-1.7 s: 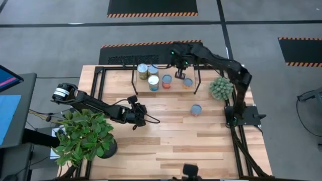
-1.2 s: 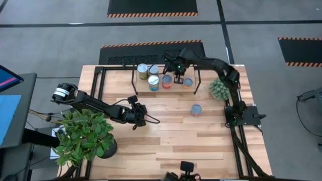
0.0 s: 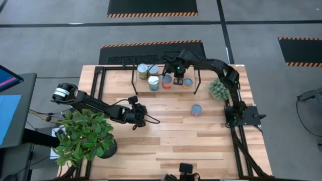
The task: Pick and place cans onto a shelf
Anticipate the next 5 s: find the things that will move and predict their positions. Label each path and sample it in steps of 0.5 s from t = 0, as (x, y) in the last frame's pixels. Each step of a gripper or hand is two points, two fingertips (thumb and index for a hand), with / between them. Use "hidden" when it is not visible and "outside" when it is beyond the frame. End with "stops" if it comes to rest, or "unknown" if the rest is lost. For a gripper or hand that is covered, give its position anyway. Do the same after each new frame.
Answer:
hand on the right: (192, 180)/(196, 175) outside outside (204, 180)/(209, 174) (200, 180)/(204, 174) (199, 179)/(204, 172) (200, 180)/(205, 173) (197, 179)/(202, 172) outside outside outside
robot's right gripper: (179, 76)/(179, 73) (182, 82)/(183, 79) (185, 81)/(186, 78) (186, 75)/(187, 72) (185, 73)/(185, 70) (187, 74)/(187, 70) (187, 74)/(187, 71) (184, 74)/(185, 70) (185, 74)/(185, 70) (184, 100)/(184, 97) (193, 112)/(193, 108)

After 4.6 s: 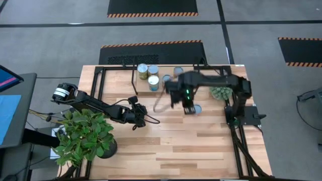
robot's right gripper: (187, 106)/(187, 103) (192, 112)/(192, 108) (194, 116)/(195, 113) (185, 109)/(185, 109) (179, 94)/(179, 94) (175, 90)/(175, 90) (176, 88)/(176, 87) stops

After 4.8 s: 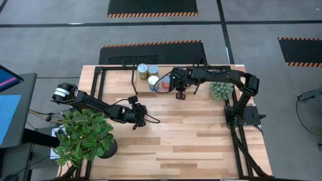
robot's right gripper: (176, 88)/(176, 86) (176, 88)/(176, 86) (176, 88)/(177, 84) (179, 88)/(180, 84) (188, 93)/(188, 90) (187, 92)/(188, 89) (189, 89)/(190, 85) (189, 88)/(190, 85) (189, 83)/(190, 80) (188, 81)/(189, 78) (186, 79)/(187, 75)

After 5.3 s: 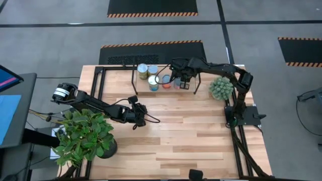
robot's left gripper: (145, 106)/(146, 109) (145, 106)/(146, 109) (145, 106)/(146, 109) (145, 107)/(146, 109) (145, 107)/(146, 109) (146, 107)/(146, 110) (146, 107)/(147, 110) (146, 108)/(147, 111) (151, 92)/(152, 95) (139, 51)/(141, 54) (137, 48)/(139, 51)
robot's right gripper: (185, 78)/(185, 74) (182, 72)/(182, 68) (179, 95)/(180, 91) (188, 132)/(187, 127) (190, 145)/(188, 140) (182, 149)/(181, 144) (181, 140)/(179, 135) (182, 112)/(181, 107) (182, 68)/(183, 63) (181, 56)/(182, 52) (181, 58)/(181, 54)

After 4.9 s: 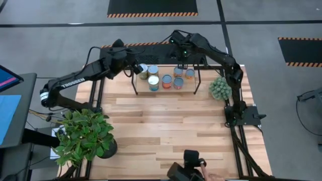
hand on the right: (199, 174)/(202, 164) (202, 173)/(204, 164) (204, 174)/(208, 165) (203, 177)/(207, 169) (203, 177)/(207, 169) (203, 177)/(207, 169) (203, 177)/(207, 168) (203, 177)/(207, 168) (202, 177)/(205, 169) outside outside
robot's right gripper: (181, 58)/(181, 54) (182, 59)/(182, 56) (188, 64)/(188, 61) (188, 70)/(188, 68) (188, 72)/(188, 72) (189, 73)/(189, 73) (187, 71)/(187, 71) (188, 72)/(188, 72) (186, 72)/(186, 72) (186, 68)/(186, 67) (180, 53)/(180, 53)

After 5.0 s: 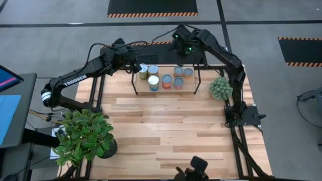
robot's left gripper: (136, 49)/(139, 52) (133, 54)/(135, 57) (120, 58)/(122, 61) (123, 59)/(125, 62) (126, 65)/(127, 67) (125, 79)/(126, 80) (121, 84)/(123, 86) (120, 90)/(122, 92) (116, 96)/(118, 98) (119, 103)/(120, 106) (119, 105)/(120, 108)
robot's right gripper: (180, 53)/(180, 53) (172, 65)/(172, 64) (180, 69)/(181, 68) (186, 79)/(186, 78) (186, 94)/(186, 93) (191, 93)/(191, 92) (194, 93)/(194, 92) (194, 96)/(195, 95) (198, 97)/(199, 96) (203, 94)/(203, 93) (202, 100)/(202, 99)

